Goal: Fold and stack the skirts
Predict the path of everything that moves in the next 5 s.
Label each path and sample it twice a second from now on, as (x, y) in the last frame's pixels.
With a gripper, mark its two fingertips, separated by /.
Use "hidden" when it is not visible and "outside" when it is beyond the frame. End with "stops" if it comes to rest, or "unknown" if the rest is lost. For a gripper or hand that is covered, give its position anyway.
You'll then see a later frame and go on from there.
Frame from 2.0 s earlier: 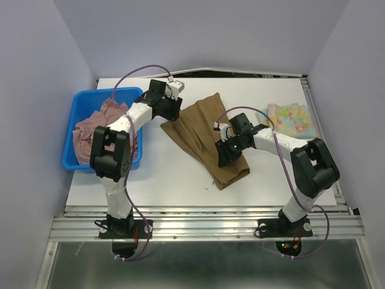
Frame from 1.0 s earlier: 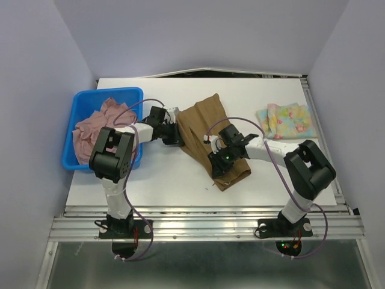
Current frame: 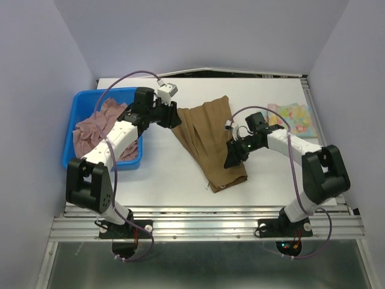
brown skirt: (212, 140) (213, 142) (213, 144) (211, 145) (210, 145) (209, 146) (208, 146) (208, 149) (210, 156) (210, 164) (207, 174)
robot's left gripper: (177, 120)/(182, 122) (193, 142)/(193, 142) (165, 120)/(172, 122) (186, 154)/(190, 174) (203, 179)/(200, 198) (209, 183)/(208, 189) (207, 189)/(207, 189) (207, 188)/(207, 188) (207, 193)/(207, 193) (212, 195)/(212, 195) (211, 167)/(211, 167)
robot's right gripper: (224, 166)/(227, 163) (219, 177)/(221, 178) (215, 174)/(218, 176) (218, 168)/(221, 167) (217, 176)/(220, 177) (217, 176)/(220, 177) (213, 160)/(217, 161) (220, 181)/(223, 182) (209, 133)/(216, 130) (208, 132)/(212, 130) (204, 156)/(204, 155)

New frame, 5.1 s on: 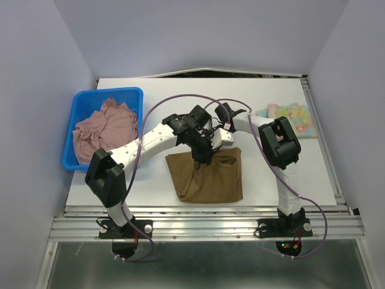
brown skirt: (207, 176) (206, 173) (206, 172) (206, 172) (206, 172) (207, 154) (206, 152) (206, 151) stops
robot's left gripper: (210, 163)/(210, 163) (205, 156)/(205, 156) (198, 140)/(201, 147) (198, 140)/(202, 144) (196, 157)/(199, 158) (192, 136)/(198, 140) (211, 144)/(217, 162) (219, 167)/(220, 179) (220, 166)/(220, 166) (220, 165)/(220, 165) (218, 157)/(222, 166)
robot's right gripper: (203, 156)/(203, 156) (203, 159)/(204, 158) (200, 148)/(203, 145) (218, 118)/(223, 116) (210, 169)/(215, 169) (207, 144)/(215, 144) (225, 134)/(240, 135) (239, 149)/(253, 156) (235, 159)/(248, 165) (229, 154)/(240, 161) (230, 153)/(231, 153)

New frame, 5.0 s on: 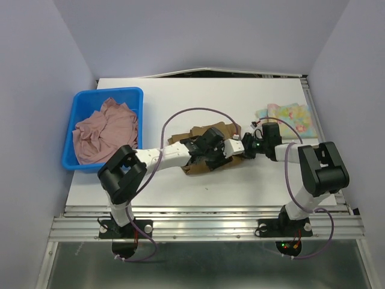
brown skirt: (207, 149) (216, 144) (220, 142) (226, 133) (240, 120) (260, 105) (281, 104) (289, 100) (298, 98) (292, 119) (288, 117)
robot's left gripper: (218, 157)/(222, 166) (187, 146)/(203, 152) (185, 158)/(201, 155) (203, 149)/(203, 149) (223, 125)/(223, 125) (244, 113)/(244, 113) (263, 119)/(263, 119) (268, 109)/(268, 109) (273, 100)/(273, 101) (262, 116)/(268, 120) (239, 114)/(250, 120)
robot's right gripper: (230, 153)/(231, 153) (236, 148)/(237, 148) (238, 146)/(239, 146) (243, 140)/(244, 140) (256, 124)/(258, 124) (282, 105)/(283, 105) (309, 107)/(310, 107) (310, 104)/(312, 105) (326, 103)/(328, 104) (313, 127)/(315, 127) (307, 119)/(324, 124)

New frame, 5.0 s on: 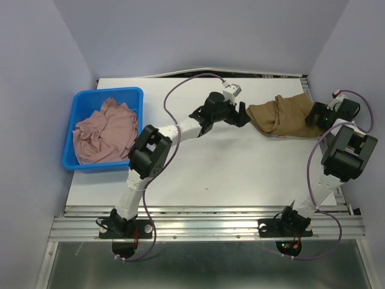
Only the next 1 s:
robot's left gripper: (239, 114)/(250, 119) (199, 96)/(215, 105) (142, 120)/(161, 128)
robot's right gripper: (307, 119)/(324, 124) (297, 97)/(315, 99) (242, 121)/(257, 117)

